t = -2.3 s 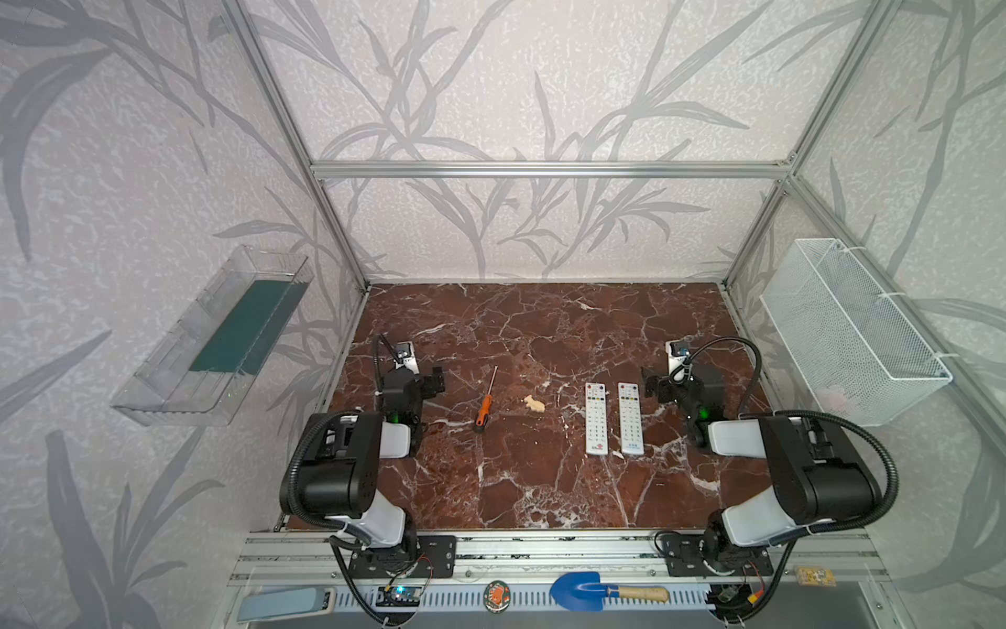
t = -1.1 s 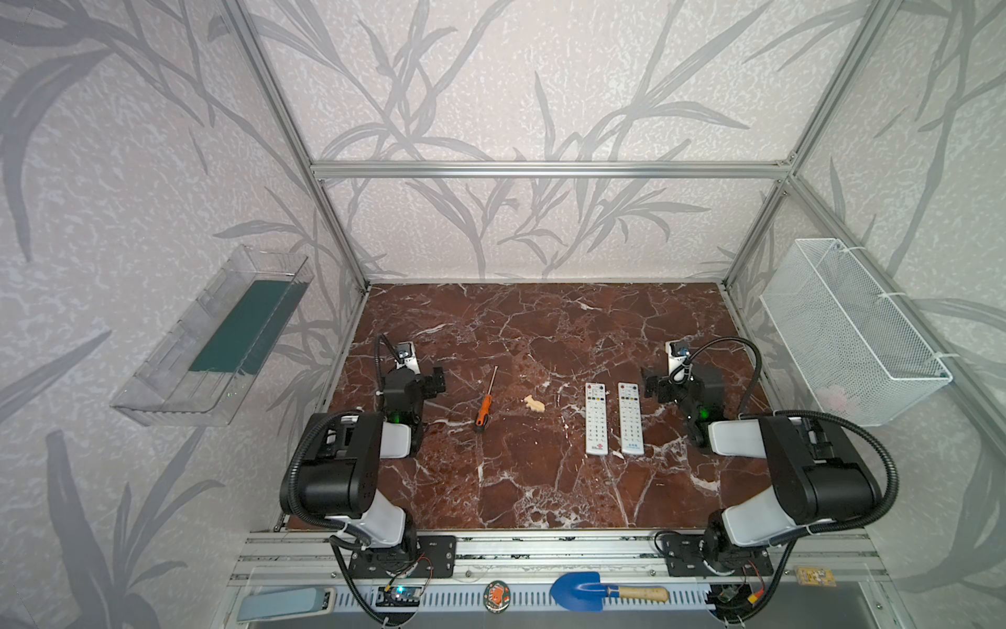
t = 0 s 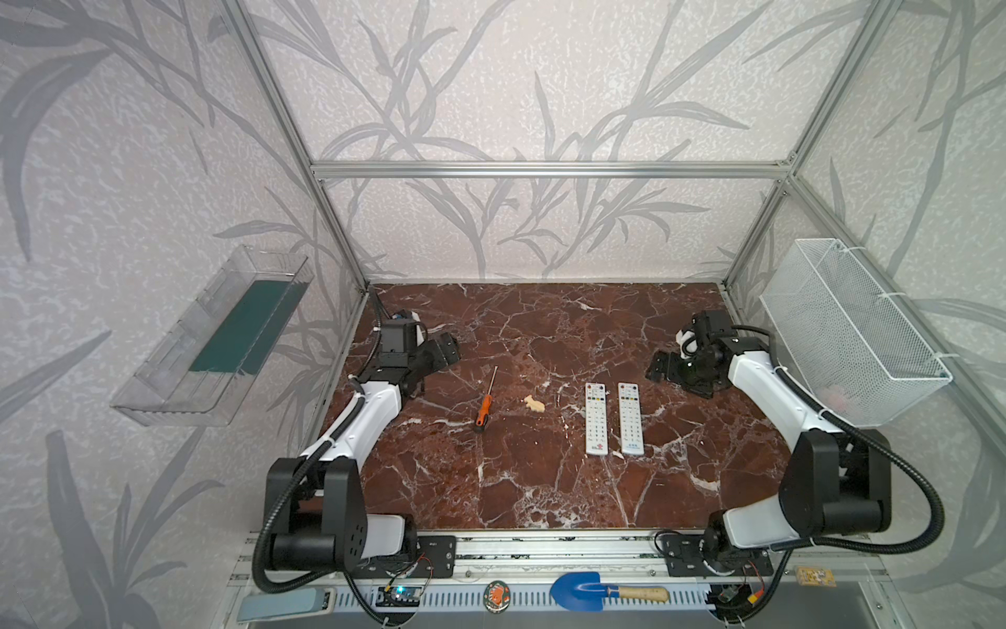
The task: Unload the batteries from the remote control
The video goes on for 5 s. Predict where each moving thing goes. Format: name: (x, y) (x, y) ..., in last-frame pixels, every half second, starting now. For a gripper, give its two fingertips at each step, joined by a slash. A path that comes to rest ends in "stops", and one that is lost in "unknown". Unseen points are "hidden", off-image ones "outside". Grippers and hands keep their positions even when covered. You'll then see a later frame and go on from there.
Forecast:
white remote control: (630, 418) (630, 418) (630, 418) (632, 417) (631, 410) (615, 392) (588, 383) (567, 383) (560, 382) (558, 374) (561, 347)
robot's left gripper: (425, 357)/(458, 343) (459, 368)/(489, 355) (459, 372)/(489, 360) (465, 374)/(491, 362) (463, 374)/(489, 362) (477, 370)/(500, 357) (523, 356)/(544, 346) (536, 365)/(558, 357) (546, 361)/(554, 357) (546, 355)/(549, 353) (555, 323)/(556, 321)
robot's right gripper: (646, 376)/(681, 388) (616, 424)/(652, 427) (619, 429)/(649, 430) (624, 427)/(643, 428) (621, 420)/(640, 422) (612, 408)/(631, 408) (574, 391)/(589, 385) (556, 395)/(570, 388) (552, 396)/(566, 389) (545, 387)/(568, 380) (572, 350)/(579, 360)

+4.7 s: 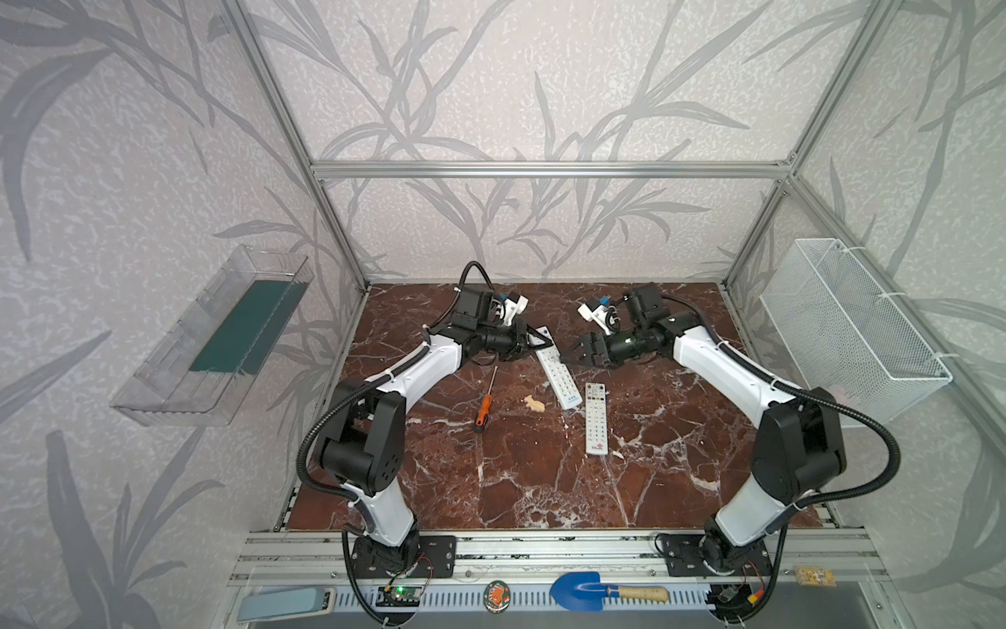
white remote control: (556, 368) (564, 333) (558, 327) (556, 330) (564, 332) (553, 337) (544, 335) (543, 327) (538, 328) (539, 333) (544, 334)
robot's left gripper: (548, 345)/(551, 343) (555, 308)/(555, 306) (549, 303)/(549, 301) (547, 308)/(548, 306) (539, 321)/(545, 306) (506, 333)/(519, 312) (508, 351)/(522, 324) (519, 342)/(527, 318) (526, 325)/(529, 309) (527, 329)/(529, 316) (536, 329)/(537, 323)
robot's right gripper: (560, 360)/(576, 364) (573, 354)/(578, 364) (571, 362)/(574, 368) (567, 363)/(568, 366) (572, 361)/(576, 362) (584, 365)/(591, 357) (582, 348)/(585, 340) (573, 333)/(575, 325) (570, 335)/(573, 327) (575, 341)/(577, 333) (580, 342)/(583, 334)

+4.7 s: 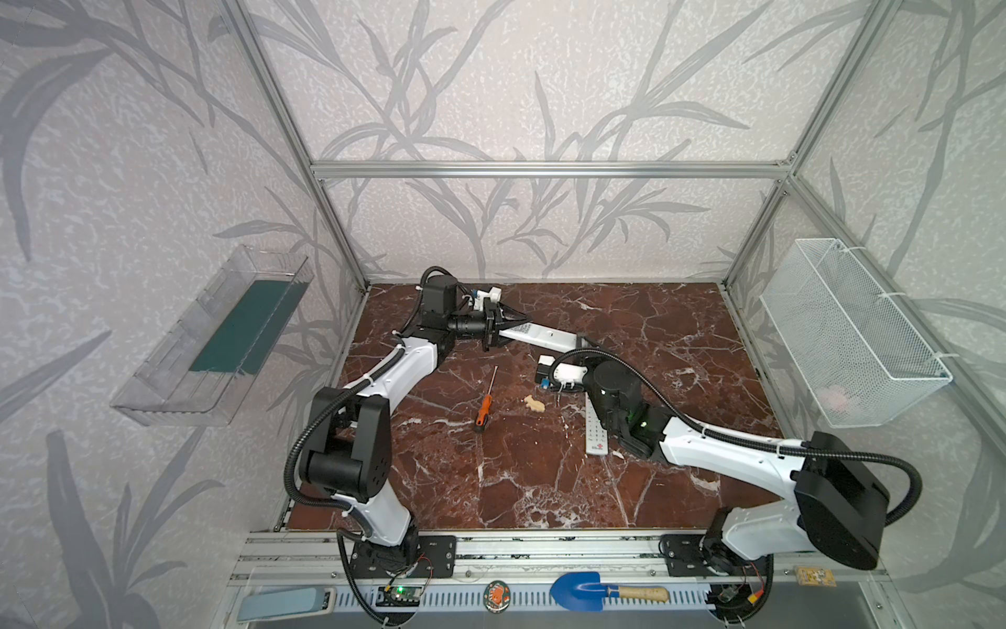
white remote control: (539, 335) (547, 334) (549, 337) (535, 350) (527, 358) (526, 358) (531, 351) (539, 358) (534, 370) stops
white battery cover: (558, 338) (566, 338) (567, 341) (551, 356) (543, 364) (543, 361) (548, 353) (555, 362) (550, 374) (548, 380) (548, 382)
robot's left gripper: (530, 329)/(532, 319) (538, 328)/(539, 323) (538, 324)/(539, 319) (525, 343)/(528, 339) (513, 355)/(517, 353) (517, 349)/(519, 347) (525, 342)/(527, 340) (526, 348)/(529, 346) (525, 359)/(528, 357) stops
robot's right gripper: (578, 342)/(580, 334) (581, 354)/(589, 330) (585, 370)/(611, 332) (583, 367)/(620, 351) (574, 365)/(607, 368) (559, 372)/(587, 380) (548, 356)/(578, 365) (544, 357)/(575, 364) (547, 361)/(578, 368) (547, 371)/(575, 379) (543, 372)/(568, 381)

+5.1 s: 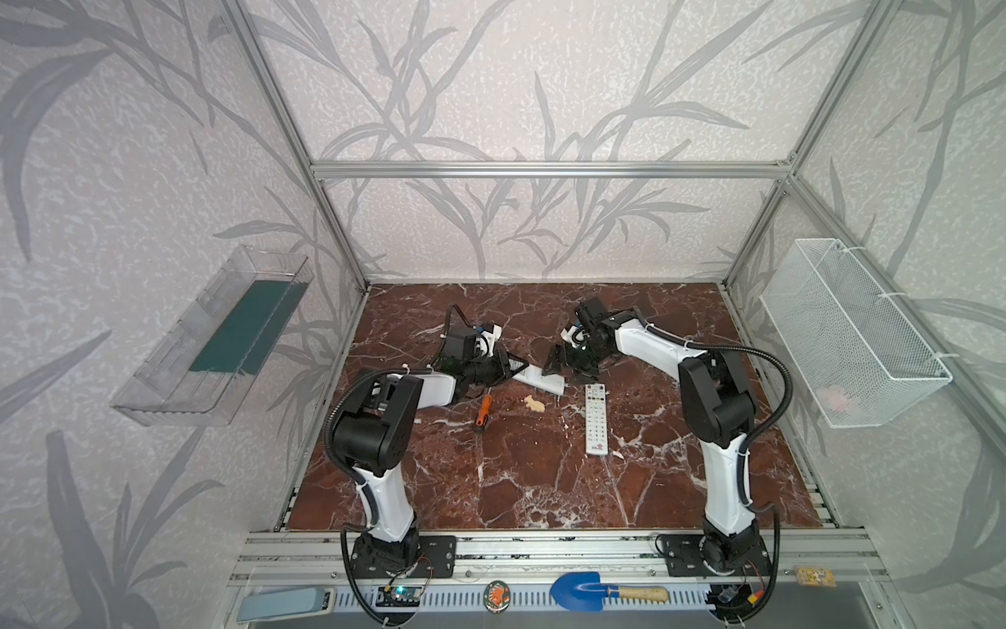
robot's right gripper: (543, 372)/(568, 381) (543, 374)/(566, 382) (542, 375)/(564, 382) (540, 374)/(564, 380) (540, 374)/(567, 379) (546, 374)/(579, 364) (582, 377)/(617, 369) (552, 368)/(581, 371) (539, 370)/(566, 375) stops

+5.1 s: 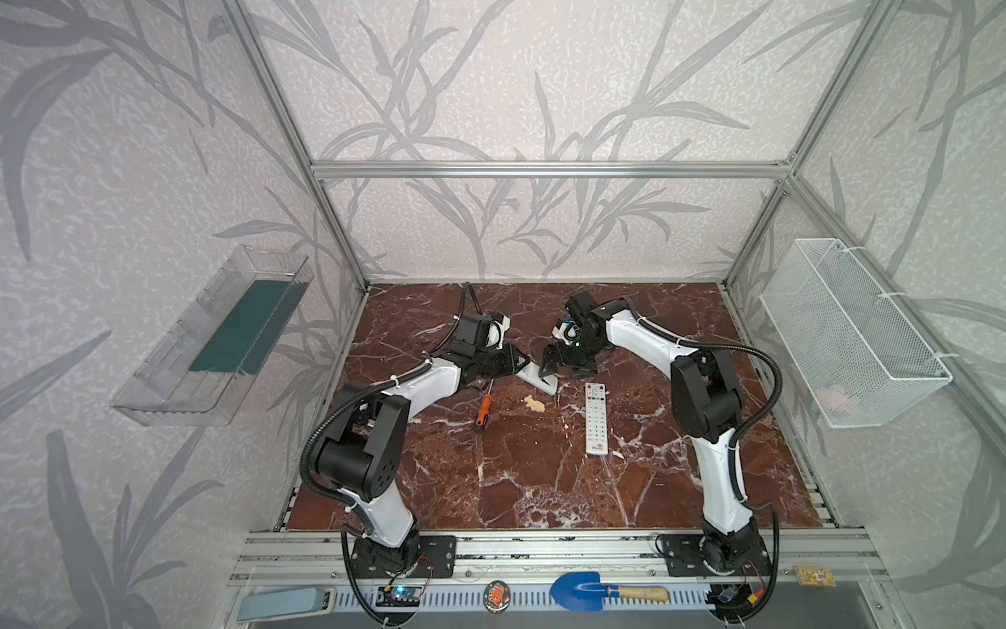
white battery cover: (549, 384) (561, 387) (566, 387) (572, 388) (577, 390) stops
orange-handled screwdriver: (486, 403) (486, 403) (486, 403) (486, 403) (486, 403) (486, 403) (486, 403) (486, 403) (489, 404) (497, 377) (513, 337)
robot's left gripper: (523, 361)/(528, 360) (521, 360)/(526, 359) (527, 359)/(532, 358) (527, 358)/(535, 355) (516, 368)/(537, 358) (496, 367)/(525, 360) (481, 385)/(507, 387) (482, 407)/(503, 410) (489, 409)/(495, 409) (491, 379)/(496, 377) (511, 334)/(513, 330)
robot's right gripper: (542, 374)/(570, 377) (563, 373)/(592, 377) (563, 368)/(592, 372) (571, 374)/(600, 378) (572, 374)/(601, 378) (570, 373)/(599, 378) (560, 376)/(588, 379) (560, 382)/(588, 385) (560, 379)/(588, 382) (552, 370)/(577, 374) (538, 357)/(556, 365)

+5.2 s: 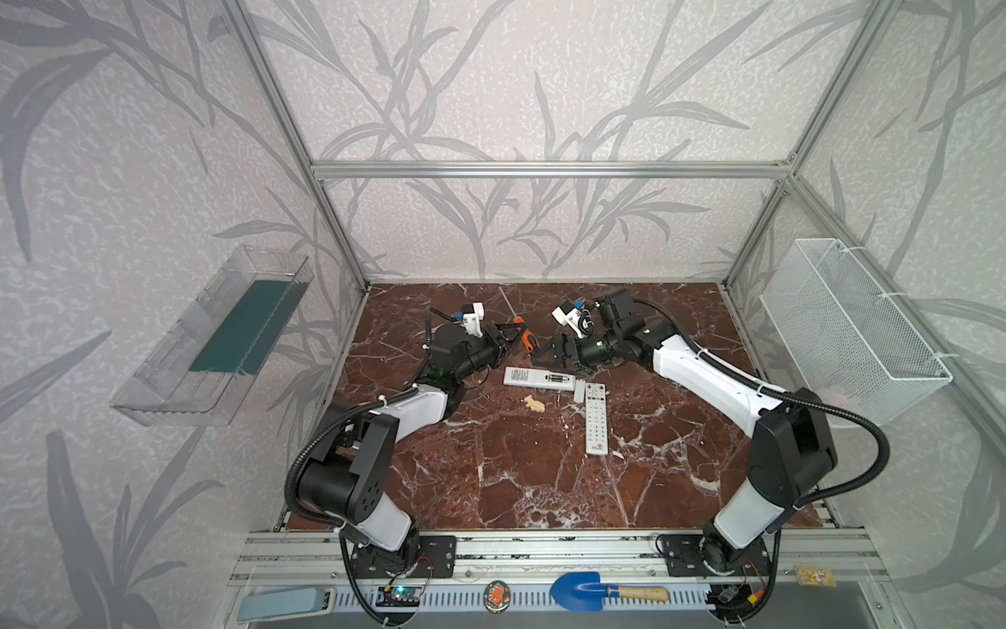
orange-handled screwdriver: (520, 326) (530, 326) (532, 327) (543, 326) (550, 322) (541, 330) (532, 337) stops
robot's left gripper: (524, 329)/(525, 326) (534, 330)/(535, 326) (534, 334)/(536, 330) (516, 340)/(526, 316) (520, 320)/(525, 300) (515, 302)/(515, 298) (507, 304)/(507, 304) (504, 315)/(504, 314) (501, 316)/(501, 315) stops
robot's right gripper: (533, 361)/(549, 367) (530, 356)/(542, 361) (531, 356)/(538, 359) (558, 346)/(564, 350) (557, 347)/(560, 352) (546, 356)/(548, 361) (540, 342)/(546, 352) (524, 341)/(538, 349) stops

